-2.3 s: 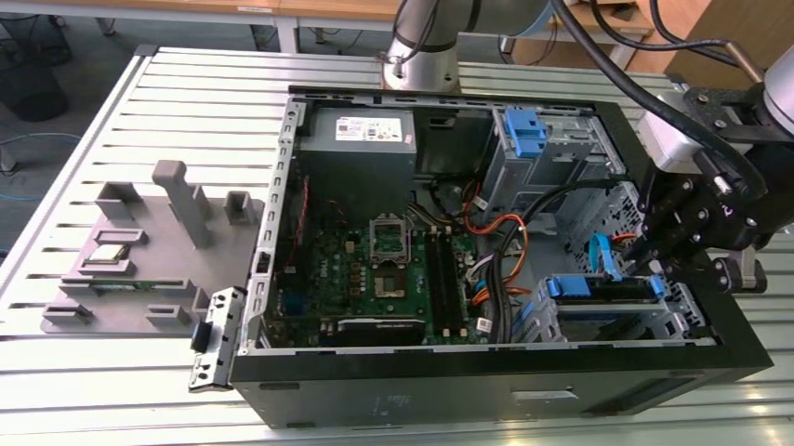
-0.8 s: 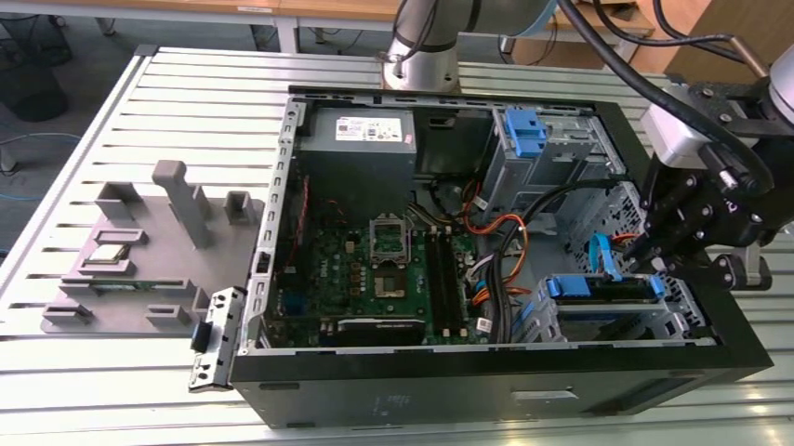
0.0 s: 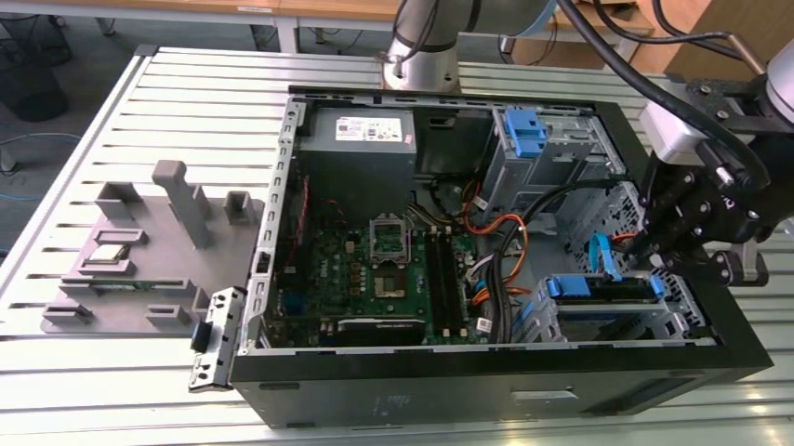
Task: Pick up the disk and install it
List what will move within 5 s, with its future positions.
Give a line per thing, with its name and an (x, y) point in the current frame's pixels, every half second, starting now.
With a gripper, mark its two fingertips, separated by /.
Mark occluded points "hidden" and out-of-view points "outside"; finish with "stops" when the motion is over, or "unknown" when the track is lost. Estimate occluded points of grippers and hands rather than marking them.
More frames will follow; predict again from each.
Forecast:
gripper: (641, 250)/(647, 264) (638, 244)/(643, 258) (635, 240)/(641, 253) (633, 236)/(639, 249) (639, 234)/(644, 247) (643, 233)/(649, 246) (648, 232)/(653, 245) (648, 229)/(653, 242) (647, 226)/(652, 238) (651, 225)/(656, 237) (654, 225)/(659, 237)

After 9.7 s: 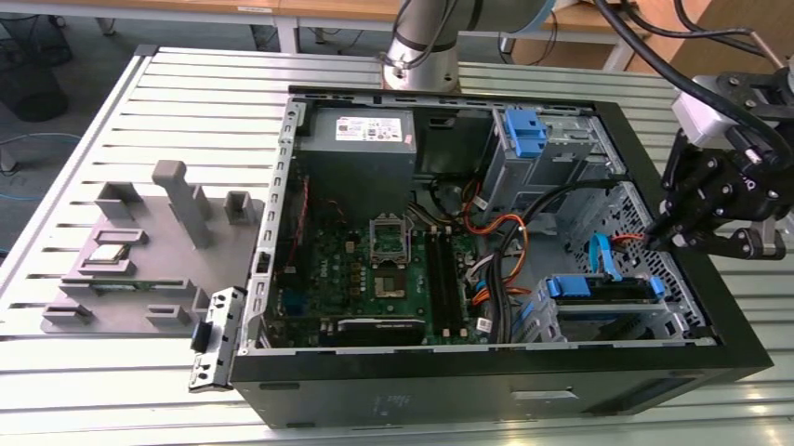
gripper: (664, 231)/(670, 243) (660, 231)/(665, 244) (653, 232)/(658, 244) (646, 233)/(651, 245) (646, 233)/(651, 246) (646, 232)/(651, 245) (646, 232)/(651, 245) (641, 233)/(646, 245) stops

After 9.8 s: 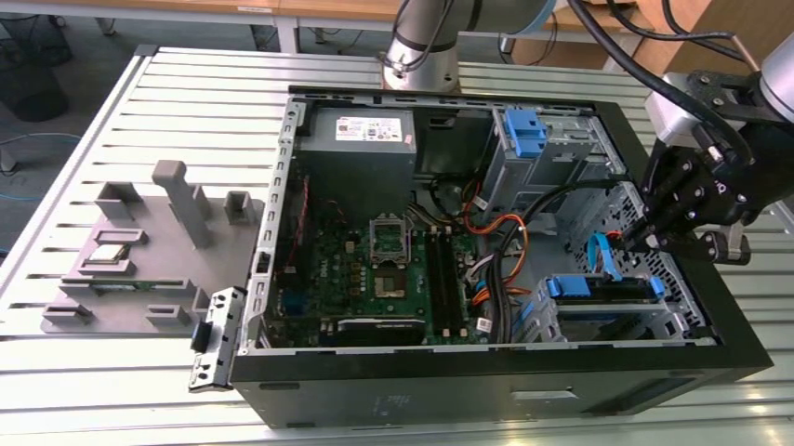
red and orange SATA power cable: (617, 238) (619, 243) (620, 246) (620, 248) (620, 249) stops
gripper: (641, 238)/(643, 244) (644, 243)/(646, 249) (649, 252)/(651, 258) (645, 253)/(648, 259) (645, 254)/(648, 260) (644, 256)/(647, 262) (645, 259)/(647, 265) (644, 262)/(647, 268) stops

